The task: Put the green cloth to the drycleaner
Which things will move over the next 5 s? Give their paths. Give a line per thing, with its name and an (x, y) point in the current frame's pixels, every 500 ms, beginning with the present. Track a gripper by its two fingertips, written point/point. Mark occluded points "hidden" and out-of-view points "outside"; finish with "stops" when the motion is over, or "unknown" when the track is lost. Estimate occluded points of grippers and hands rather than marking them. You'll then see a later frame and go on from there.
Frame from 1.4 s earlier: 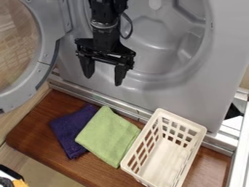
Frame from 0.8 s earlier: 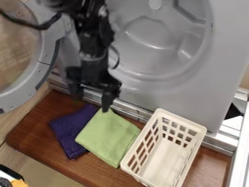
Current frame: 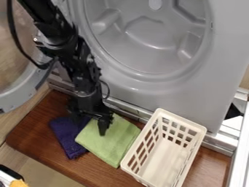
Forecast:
green cloth: (108, 137) (108, 128) (108, 119) (112, 106) (131, 80) (144, 68) (145, 68) (145, 67) (143, 67) (139, 66) (135, 66)
black robot gripper: (76, 125)/(102, 135) (83, 117)/(101, 124) (90, 109)/(100, 113) (101, 95)/(105, 97) (123, 67)/(126, 69) (137, 55)/(141, 58) (141, 57)/(145, 59) (135, 57)/(149, 59) (124, 56)/(148, 60) (111, 55)/(136, 60) (98, 55)/(125, 59)

